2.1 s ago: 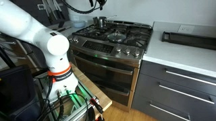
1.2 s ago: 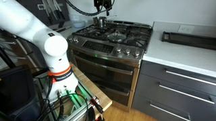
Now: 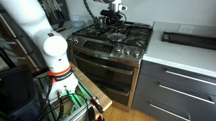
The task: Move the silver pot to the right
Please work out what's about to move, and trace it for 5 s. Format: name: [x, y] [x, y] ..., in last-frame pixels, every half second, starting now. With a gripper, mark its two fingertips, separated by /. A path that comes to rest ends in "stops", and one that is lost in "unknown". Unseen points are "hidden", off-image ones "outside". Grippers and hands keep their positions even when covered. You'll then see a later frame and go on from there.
glass pot lid: [117, 37] [117, 37] [117, 37] [117, 37] [117, 36] [116, 35] [115, 30] [112, 23] [110, 22] [109, 19] [107, 14]
gripper: [118, 33]/[110, 30] [117, 34]/[111, 31] [118, 34]/[112, 32] [117, 34]/[116, 34] [117, 34]/[116, 33] [117, 32]/[116, 31] [115, 26]/[114, 26] [112, 19]/[111, 19] [111, 19]/[110, 19] [110, 17]/[109, 17] [108, 11]/[107, 11]

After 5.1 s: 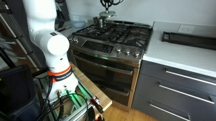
glass pot lid: [107, 13] [104, 14] [102, 15] [100, 14] [98, 14] [99, 15] [99, 16] stops
gripper: [107, 10]/[106, 10] [103, 12]/[102, 12] [103, 12]/[101, 12] [100, 11]/[99, 12] [99, 12]/[98, 12] [100, 13]/[99, 13] [100, 14]/[99, 14] stops

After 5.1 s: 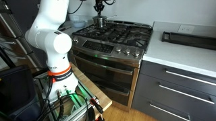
gripper: [100, 15]/[99, 15] [101, 14]/[99, 15] [107, 10]/[101, 12] [111, 9]/[105, 11] [112, 11]/[106, 13] [114, 11]/[109, 14] [114, 11]/[109, 15] [115, 14]/[111, 18] [113, 14]/[110, 18] [111, 17]/[108, 21] [110, 19]/[109, 22]

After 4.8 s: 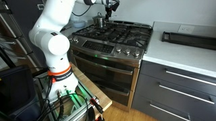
gripper: [110, 18]/[108, 22] [110, 20]/[109, 22] [110, 21]/[110, 22] [112, 20]/[111, 21] [113, 19]/[112, 21] [113, 21]/[113, 21] [114, 19]/[113, 21] [114, 17]/[113, 19] [114, 17]/[114, 19] [114, 17]/[114, 19] [114, 14]/[113, 18]

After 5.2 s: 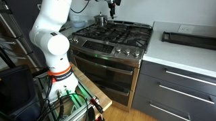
glass pot lid: [101, 16] [101, 16] [101, 16] [101, 16] [103, 16] [105, 16] [106, 17] [108, 17] [110, 17] [112, 17] [115, 17]
silver pot: [102, 21] [102, 21] [102, 21] [102, 21] [104, 21] [106, 22] [107, 22] [109, 22] [110, 22] [113, 22] [116, 22]
gripper: [114, 15]/[113, 19] [113, 17]/[113, 20] [114, 18]/[113, 19] [114, 18]/[114, 19] [117, 18]/[117, 20] [119, 18]/[119, 20] [120, 18]/[120, 20] [120, 19]/[120, 20] [124, 19]/[123, 20] [127, 19]/[126, 21] [129, 19]/[129, 21]

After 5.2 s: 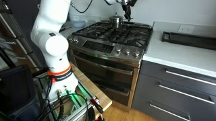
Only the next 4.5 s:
glass pot lid: [116, 17] [118, 17] [120, 18] [121, 18] [125, 19] [126, 19] [127, 19] [128, 19] [130, 19] [130, 19]
silver pot: [117, 23] [118, 23] [120, 23] [122, 24] [125, 24] [126, 25] [127, 25] [129, 26] [130, 26] [130, 26]
gripper: [130, 20]/[130, 21] [132, 20]/[132, 21] [135, 19]/[134, 21] [137, 20]/[136, 22] [140, 20]/[139, 22] [141, 22]/[140, 23] [144, 23]/[142, 25] [145, 25]/[144, 26] [146, 25]/[145, 27] [148, 24]/[146, 26]

